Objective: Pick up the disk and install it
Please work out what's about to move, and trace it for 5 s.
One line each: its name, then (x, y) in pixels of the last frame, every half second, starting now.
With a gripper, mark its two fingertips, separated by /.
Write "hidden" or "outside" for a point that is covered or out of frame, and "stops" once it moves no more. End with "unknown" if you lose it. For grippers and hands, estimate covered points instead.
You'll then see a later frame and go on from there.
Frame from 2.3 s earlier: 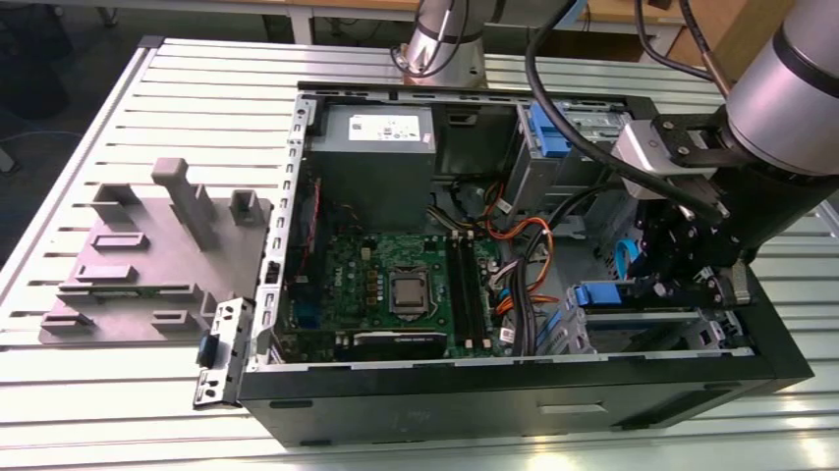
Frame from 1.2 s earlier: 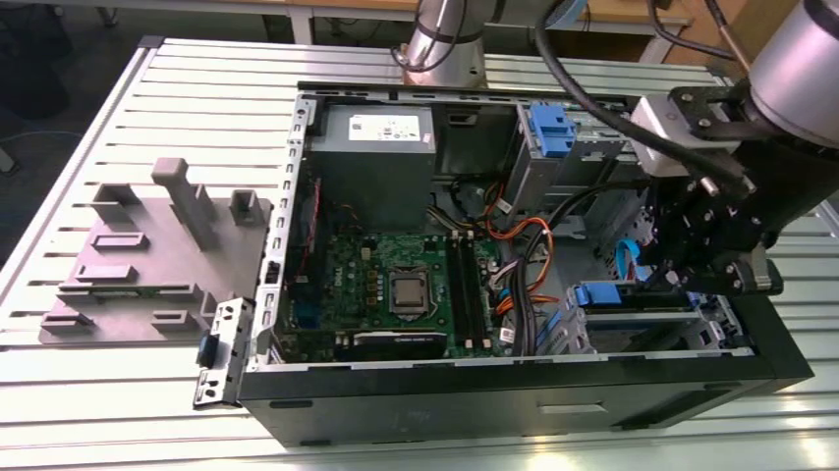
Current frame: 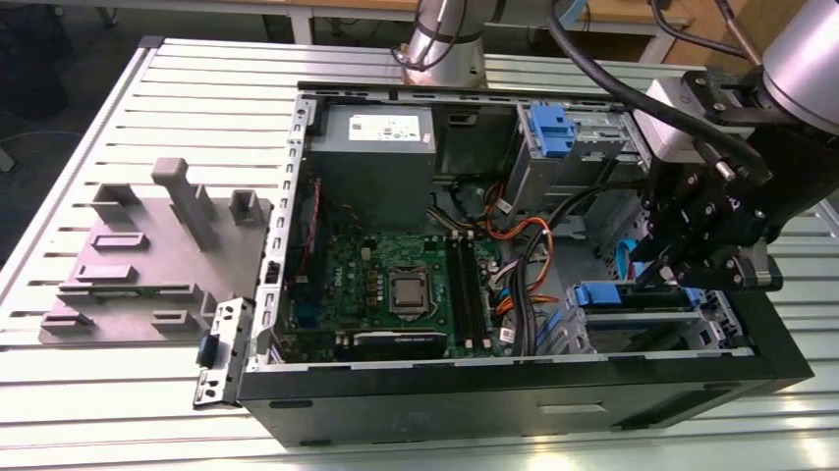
gripper: (651, 261)/(660, 281) (651, 261)/(660, 281) (662, 261)/(671, 281) (664, 259)/(674, 279) (665, 258)/(675, 278) (666, 256)/(676, 276) (668, 255)/(677, 275) (669, 254)/(679, 274) (670, 254)/(680, 274) stops

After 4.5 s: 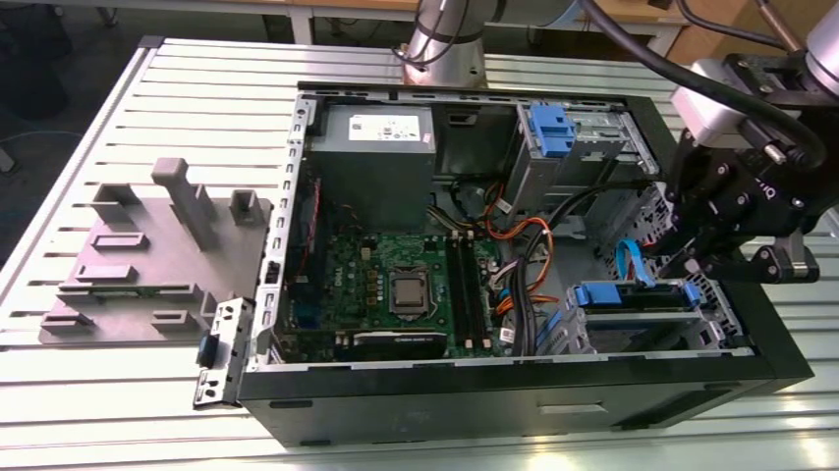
gripper: (672, 254)/(683, 274) (675, 253)/(686, 274) (681, 253)/(691, 273) (685, 250)/(695, 270) (684, 245)/(695, 265) (687, 243)/(698, 262) (693, 242)/(703, 261) stops

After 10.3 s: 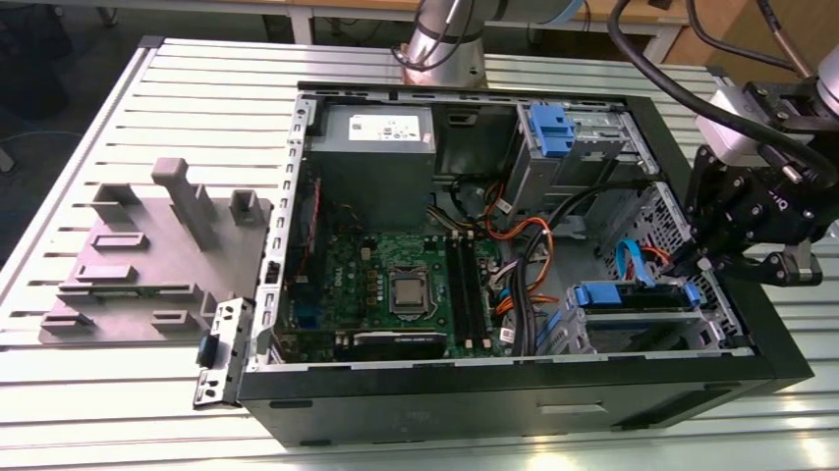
gripper: (693, 264)/(697, 271) (694, 269)/(698, 275) (696, 275)/(699, 282) (696, 282)/(700, 289) (696, 284)/(699, 290) (696, 284)/(699, 290) (693, 281)/(701, 295) (692, 284)/(699, 298) stops

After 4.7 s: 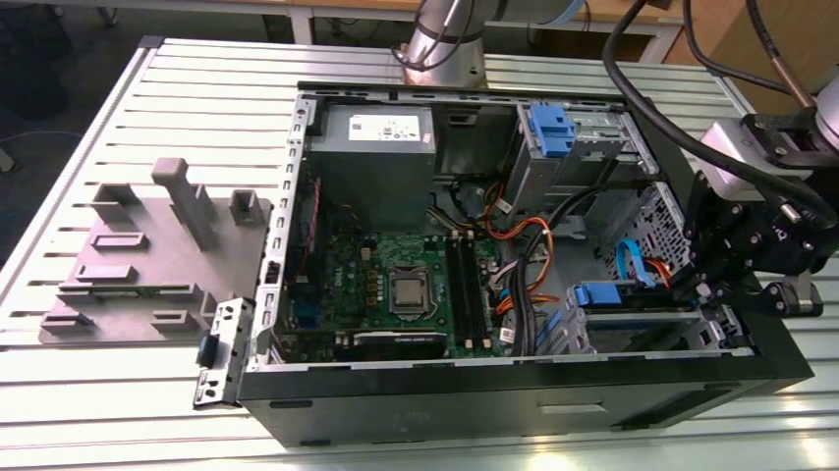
gripper: (693, 288)/(697, 295) (693, 288)/(696, 295) (694, 287)/(698, 293) (695, 286)/(699, 293) (695, 286)/(699, 292) (692, 284)/(696, 291) (687, 279)/(691, 286) (684, 278)/(687, 285) stops

